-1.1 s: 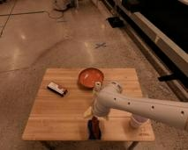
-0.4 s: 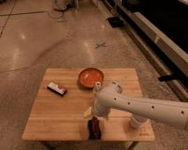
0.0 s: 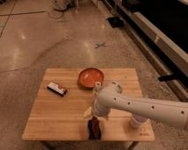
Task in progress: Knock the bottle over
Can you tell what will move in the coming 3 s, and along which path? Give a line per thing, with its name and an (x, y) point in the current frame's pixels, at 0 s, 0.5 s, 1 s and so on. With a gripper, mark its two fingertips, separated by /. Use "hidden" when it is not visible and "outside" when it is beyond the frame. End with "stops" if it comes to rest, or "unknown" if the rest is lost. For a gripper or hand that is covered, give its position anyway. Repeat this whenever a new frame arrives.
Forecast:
small clear bottle: (97, 93) (97, 93) (97, 93) (97, 93) (97, 93) (101, 90) (103, 89)
robot gripper: (84, 117)/(108, 119) (84, 117)/(108, 119) (84, 117)/(108, 119) (92, 110)/(115, 112) (96, 102)/(117, 104) (99, 94)/(120, 96) (100, 90)/(121, 91)

